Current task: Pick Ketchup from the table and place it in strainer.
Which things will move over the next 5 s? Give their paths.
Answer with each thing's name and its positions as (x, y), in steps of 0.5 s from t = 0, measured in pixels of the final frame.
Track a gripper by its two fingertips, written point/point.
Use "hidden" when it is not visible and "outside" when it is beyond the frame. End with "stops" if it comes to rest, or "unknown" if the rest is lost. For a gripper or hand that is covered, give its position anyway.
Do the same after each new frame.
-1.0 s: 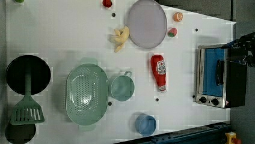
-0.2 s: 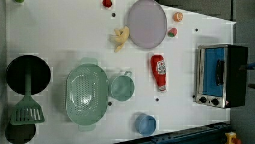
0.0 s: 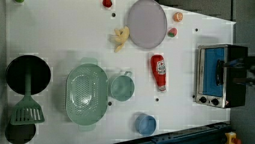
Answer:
red ketchup bottle: (159, 71) (159, 71) (159, 71) (159, 71) (158, 71) (159, 70) (169, 69) (191, 70) (205, 71) (168, 76) (126, 79)
robot gripper: (224, 65)/(233, 80) (190, 73)/(201, 74) (178, 72)/(189, 73) (166, 74)/(176, 75) (156, 76)/(165, 77) (154, 76)/(162, 77) (164, 75)/(172, 75) (185, 76)/(193, 76) (196, 77)/(206, 77) (159, 82)/(169, 82) (117, 86)/(126, 87)

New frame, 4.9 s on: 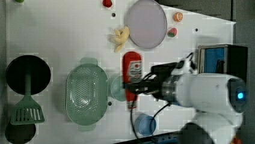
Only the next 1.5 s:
red ketchup bottle: (132, 77) (106, 85) (94, 87) (89, 89)
robot gripper: (124, 86)/(133, 87) (97, 89)/(106, 90) (86, 90)/(96, 90) (90, 81)/(102, 82)

